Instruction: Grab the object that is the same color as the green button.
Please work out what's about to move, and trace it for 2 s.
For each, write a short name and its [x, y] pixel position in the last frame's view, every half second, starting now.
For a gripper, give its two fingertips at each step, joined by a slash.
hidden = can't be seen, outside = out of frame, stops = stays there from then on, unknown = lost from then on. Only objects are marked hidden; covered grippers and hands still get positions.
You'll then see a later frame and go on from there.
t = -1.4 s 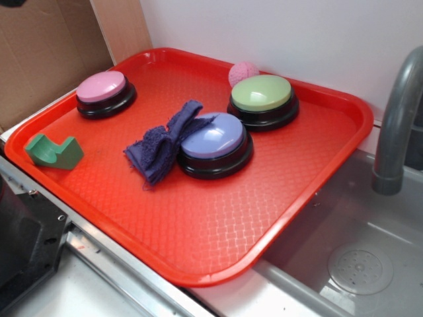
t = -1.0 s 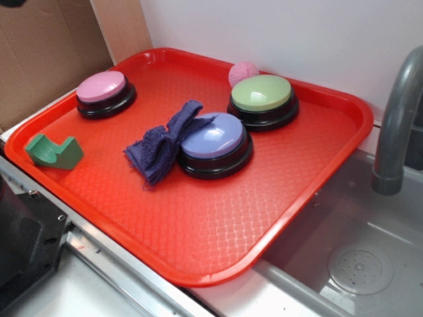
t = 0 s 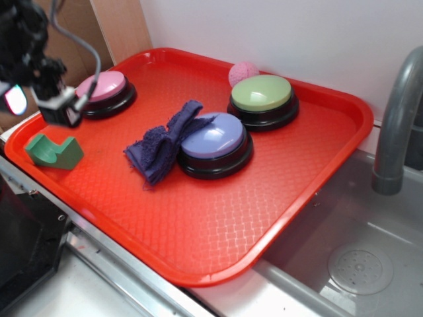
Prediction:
robot's right gripper: [21, 113]/[67, 122] [30, 145]/[75, 154] [47, 150]/[90, 159] [61, 153]/[92, 159] [67, 153]/[87, 158]

